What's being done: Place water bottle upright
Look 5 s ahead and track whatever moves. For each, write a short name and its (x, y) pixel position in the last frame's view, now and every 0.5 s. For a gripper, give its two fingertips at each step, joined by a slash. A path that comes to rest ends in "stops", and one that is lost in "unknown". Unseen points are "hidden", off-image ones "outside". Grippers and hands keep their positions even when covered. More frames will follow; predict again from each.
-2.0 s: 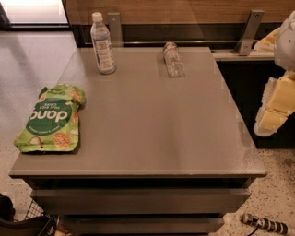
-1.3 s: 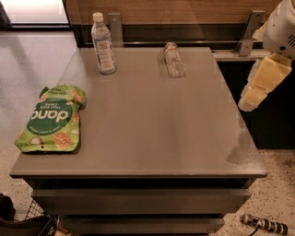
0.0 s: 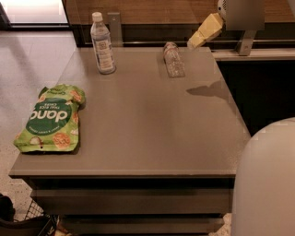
robot gripper: (190, 46)/(233, 16) (186, 31)/(242, 18) (177, 28)/(235, 16) (170, 31)/(225, 18) (162, 33)/(216, 20) (155, 36)/(207, 22) (153, 44)/(199, 26) (156, 51)/(198, 32) (153, 58)/(195, 39) (151, 61)/(195, 43) (153, 62)/(197, 45)

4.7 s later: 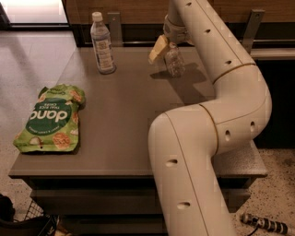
robot gripper: (151, 62)/(195, 44) (154, 62)/(198, 45) (150, 58)/(196, 45) (144, 54)/(192, 46) (143, 54)/(191, 46) (145, 56)/(193, 47) (146, 59)/(194, 49) (147, 61)/(194, 50) (144, 64)/(191, 51) (146, 66)/(192, 53) (154, 68)/(190, 56)

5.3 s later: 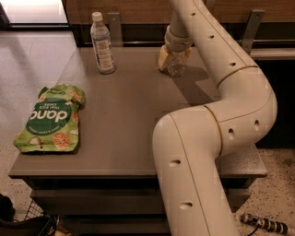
clear water bottle with red-striped label: (174, 59) (173, 58) (172, 58) (182, 53) (196, 42) (211, 35) (222, 31) (223, 30) (225, 28) (222, 25) (220, 21)
robot gripper: (161, 70)/(187, 58) (164, 69)/(185, 59) (165, 69)/(184, 59) (174, 64)/(194, 54) (188, 54)/(209, 45) (202, 47)/(224, 38) (212, 47)/(232, 36) (213, 45)/(231, 34) (215, 44)/(230, 32) (212, 40)/(226, 28) (210, 36)/(222, 24)

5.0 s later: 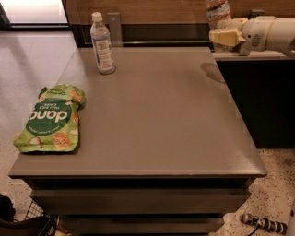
clear water bottle with red-striped label: (220, 21) (215, 24) (209, 26) (209, 28) (208, 35) (204, 44) (199, 54) stops
robot gripper: (210, 36)/(222, 24) (206, 42)/(217, 29) (201, 47)/(212, 33) (201, 49)/(211, 35) (201, 55)/(211, 41) (196, 63)/(206, 49) (190, 70)/(201, 57) (188, 70)/(198, 58) stops

